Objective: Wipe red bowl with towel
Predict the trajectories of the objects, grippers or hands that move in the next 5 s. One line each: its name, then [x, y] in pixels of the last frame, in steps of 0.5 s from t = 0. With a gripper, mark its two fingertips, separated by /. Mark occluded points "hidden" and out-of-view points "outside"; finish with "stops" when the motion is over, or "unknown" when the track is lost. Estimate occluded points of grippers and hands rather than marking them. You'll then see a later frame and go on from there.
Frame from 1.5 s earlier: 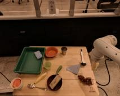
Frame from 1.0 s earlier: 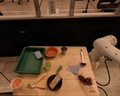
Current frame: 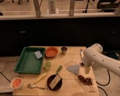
robot's right gripper: [86, 74]/[82, 61] [84, 75]/[79, 63] [82, 75]/[77, 64] [81, 76]/[75, 65] [81, 77]/[75, 66] [81, 77]/[75, 66] [81, 77]/[75, 66] [80, 77]/[75, 66] [80, 77]/[75, 66] [81, 77]/[75, 66] [81, 74]/[76, 63]

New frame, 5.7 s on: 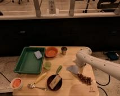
gray folded towel: [74, 69] [74, 69] [73, 68] [72, 67] [71, 66] [70, 65] [69, 63] [68, 62] [67, 61] [65, 60] [64, 59]
robot's right gripper: [80, 74]/[73, 63] [80, 73]/[73, 63] [77, 72]/[73, 66] [76, 69]/[75, 69] [76, 69]/[76, 68] [76, 67]/[75, 66] [74, 63]/[73, 63] [70, 60]/[70, 59] [68, 58]/[67, 57] [65, 56]/[65, 56] [65, 55]/[64, 54]

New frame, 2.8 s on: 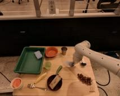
gray folded towel: [70, 64] [68, 63] [67, 61] [66, 60] [65, 59] [63, 58] [62, 57] [61, 55] [59, 54] [58, 53] [57, 52]
robot's right gripper: [74, 64]/[74, 63] [71, 61]/[71, 60] [68, 58]/[68, 58] [67, 57]/[66, 56] [65, 55]/[65, 55] [64, 54]/[64, 54] [64, 53]/[63, 53] [63, 53]/[63, 52] [63, 52]/[62, 51] [62, 52]/[61, 51] [60, 51]/[60, 51]

